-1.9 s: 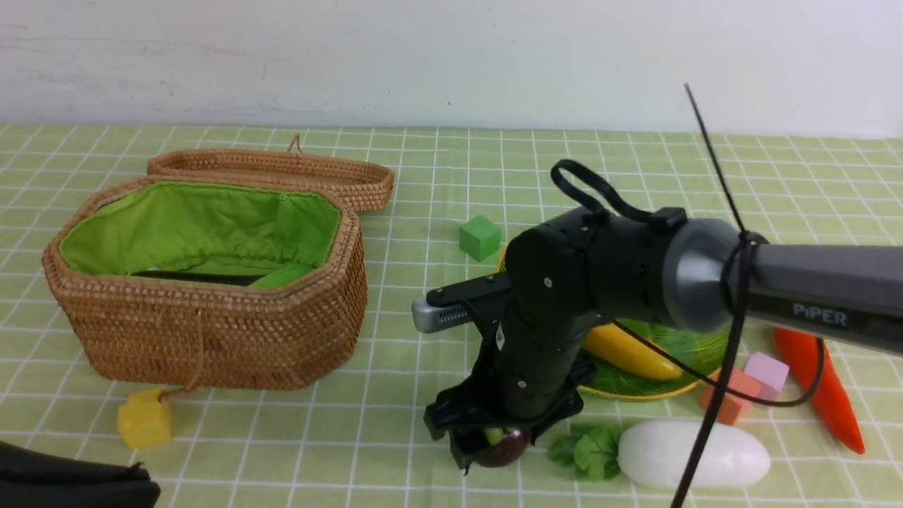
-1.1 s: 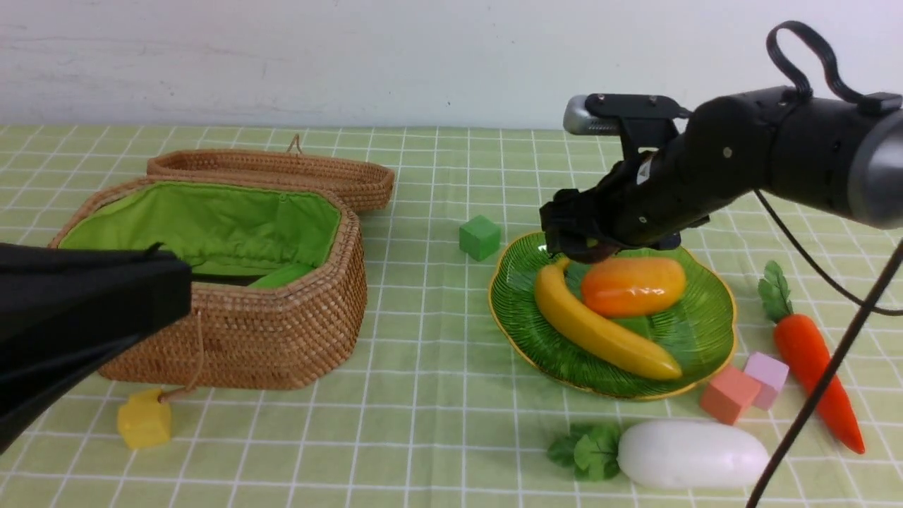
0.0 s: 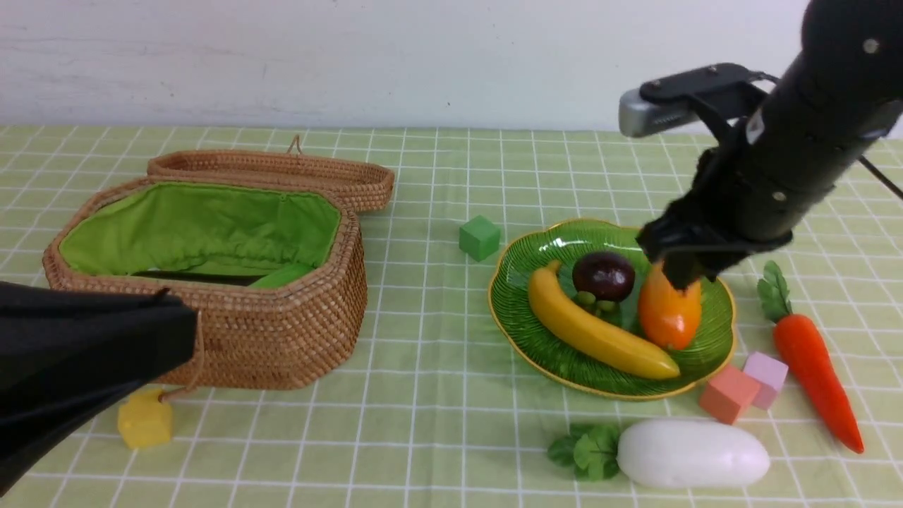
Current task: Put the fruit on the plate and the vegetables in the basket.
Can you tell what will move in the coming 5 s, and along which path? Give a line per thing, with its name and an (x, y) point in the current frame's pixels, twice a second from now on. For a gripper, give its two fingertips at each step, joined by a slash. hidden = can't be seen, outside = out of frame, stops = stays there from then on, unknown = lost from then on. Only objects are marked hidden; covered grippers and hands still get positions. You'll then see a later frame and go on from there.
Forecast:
white radish with green leaves: (669, 453) (669, 453) (669, 453) (667, 456) (666, 457) (664, 463) (646, 439) (434, 270) (252, 157) (242, 218) (253, 253)
robot's left gripper: (183, 328)/(186, 331) (159, 499)/(160, 503) outside outside outside (174, 501)/outside (161, 452)/(164, 459) (34, 304)/(40, 308) outside outside (118, 340)/(123, 344)
robot's right gripper: (668, 275)/(698, 265) (754, 486)/(766, 453) (682, 496)/(693, 424) (678, 507)/(686, 449) outside/(685, 451) outside/(686, 457) outside/(676, 464) (461, 332)/(496, 278) (221, 181)/(268, 143) (230, 216)/(281, 168) (449, 80)/(450, 79)

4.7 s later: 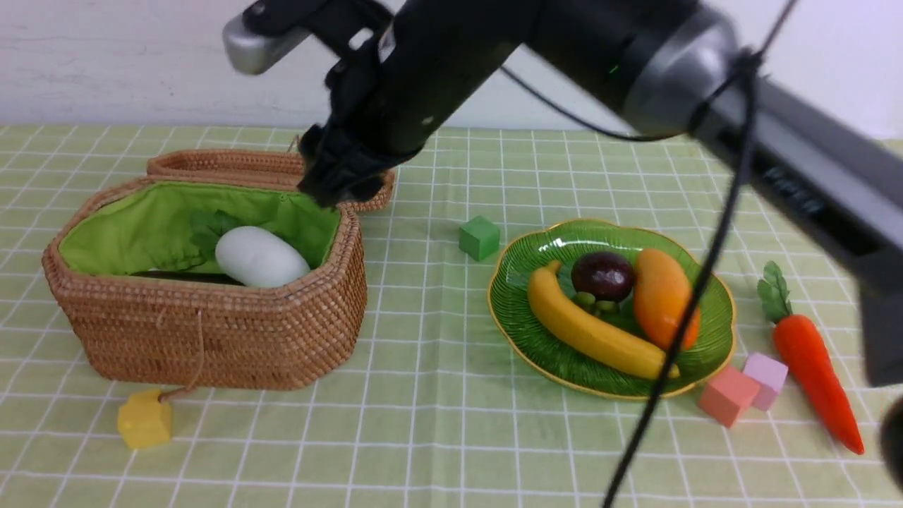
orange carrot with green leaves: (811, 361) (811, 361) (818, 362) (824, 362) (680, 297) (311, 132) (202, 235) (193, 271) stops
robot's left gripper: outside (166, 392)/(171, 398) (174, 410)/(178, 418) (173, 402)/(179, 412) (107, 355)/(115, 362) outside outside outside outside (5, 478)/(5, 478) outside
robot's right gripper: (311, 191)/(347, 155) (613, 134)/(614, 134) (823, 376)/(873, 381) (792, 395)/(833, 398) (804, 298)/(842, 302) (316, 140)/(346, 119) (183, 225)/(222, 184) (278, 155)/(320, 122) (657, 111)/(658, 111) outside outside

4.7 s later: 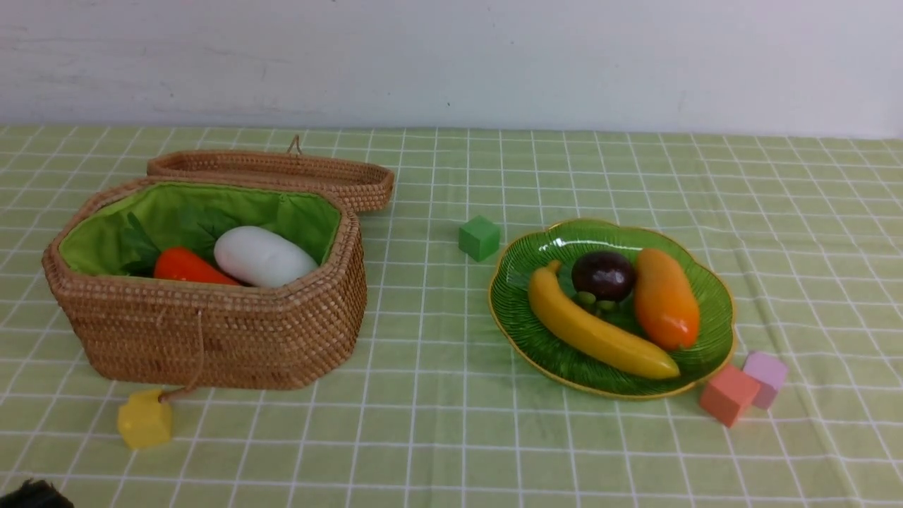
robot's left gripper: (48, 507)/(48, 507) outside outside outside outside outside outside outside outside stops

